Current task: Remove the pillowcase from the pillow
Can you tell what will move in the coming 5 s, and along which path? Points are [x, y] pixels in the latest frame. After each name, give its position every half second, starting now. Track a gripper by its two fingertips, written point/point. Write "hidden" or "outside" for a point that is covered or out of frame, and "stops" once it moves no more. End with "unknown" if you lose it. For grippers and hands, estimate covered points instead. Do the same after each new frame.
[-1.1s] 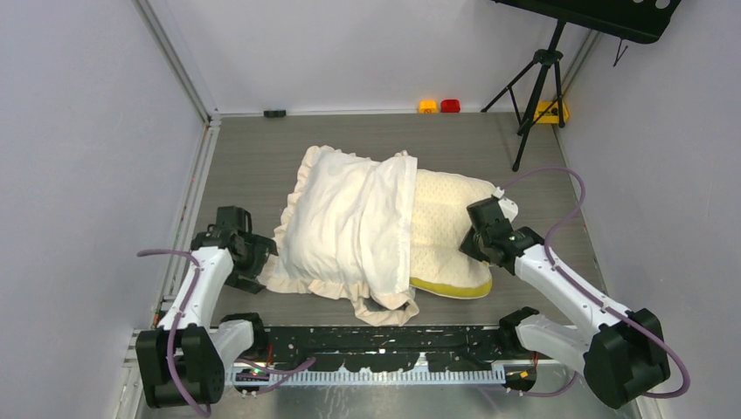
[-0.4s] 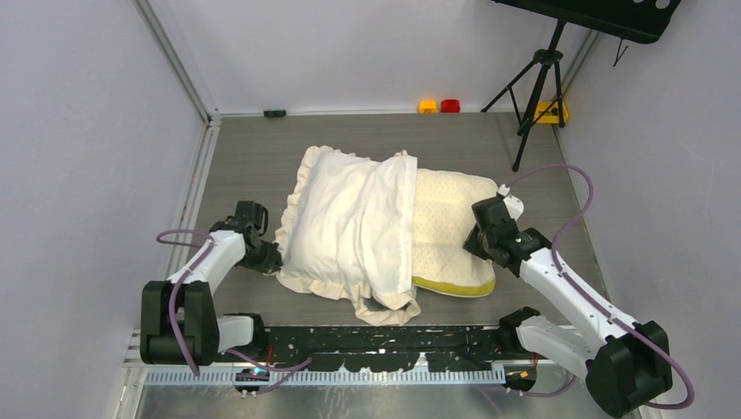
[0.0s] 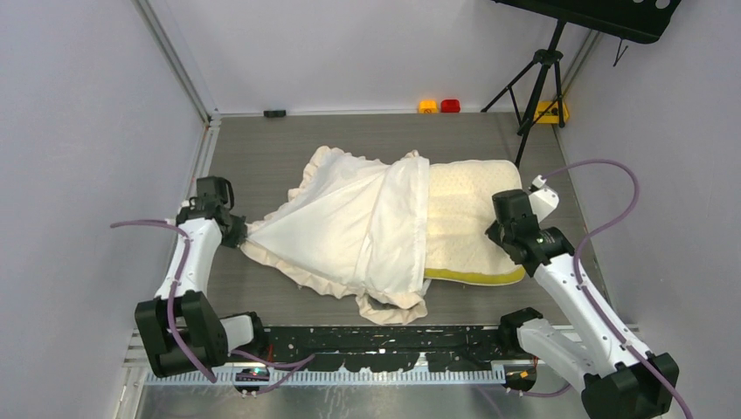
cream pillow with yellow edge: [421, 223] [446, 232] [452, 243] [456, 245] [456, 245] [456, 245] [457, 244] [463, 239] [502, 231] [470, 185] [424, 142]
white ruffled pillowcase: [352, 230] [338, 238] [328, 239] [332, 241] [332, 241] [332, 241] [324, 240] [305, 234] [300, 221] [286, 195] [269, 174]
robot's left gripper: [242, 240]/[242, 239] [203, 226]/[203, 225] [230, 215]/[250, 188] [292, 211]/[323, 201] [332, 229]/[363, 229] [352, 230]/[377, 229] [346, 216]/[347, 216] [281, 211]/[281, 210] [234, 167]/[234, 166] [221, 95]/[222, 94] [243, 113]/[268, 90]
robot's right gripper: [498, 229]/[498, 229] [538, 225]/[538, 226] [496, 206]/[525, 224] [466, 214]/[496, 229] [454, 237]/[484, 251] [465, 253]/[465, 253] [466, 250]/[467, 250] [491, 233]/[491, 233] [512, 222]/[512, 222] [472, 138]/[472, 138] [425, 99]/[445, 118]

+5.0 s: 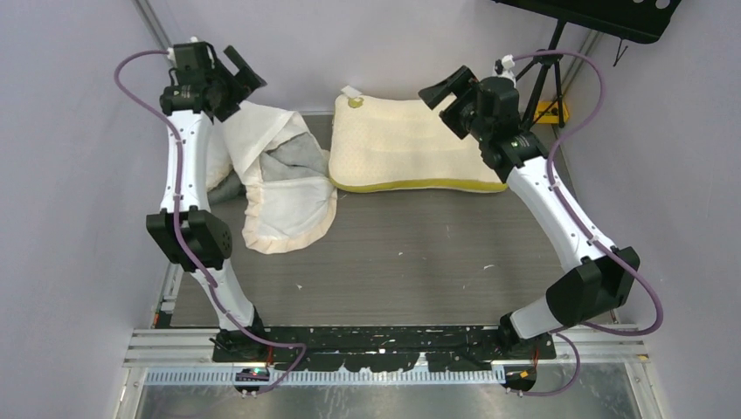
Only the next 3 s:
robot's left gripper: [239, 106]/[264, 82] [252, 170]/[283, 155] [247, 219]/[280, 212] [250, 211]/[282, 207] [252, 207]/[284, 204] [258, 203]/[290, 203] [259, 203]/[290, 203]
robot's right gripper: [423, 92]/[442, 112] [460, 157]/[488, 166] [494, 188]/[523, 200] [494, 202]/[522, 212] [492, 198]/[518, 207] stops

